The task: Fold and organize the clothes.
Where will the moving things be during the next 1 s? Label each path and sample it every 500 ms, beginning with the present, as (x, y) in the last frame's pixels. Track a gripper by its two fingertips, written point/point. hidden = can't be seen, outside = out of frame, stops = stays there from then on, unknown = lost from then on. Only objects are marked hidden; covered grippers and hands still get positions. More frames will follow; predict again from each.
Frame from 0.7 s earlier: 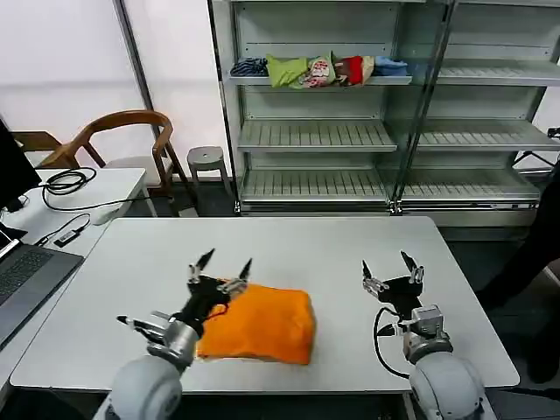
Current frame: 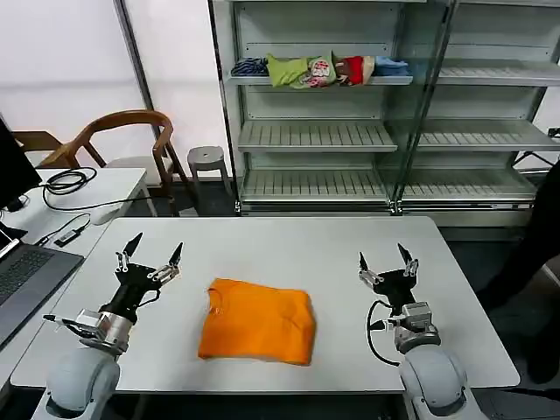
robot's left gripper: (145, 231)/(179, 239) (131, 230)/(167, 238) (135, 230)/(171, 241)

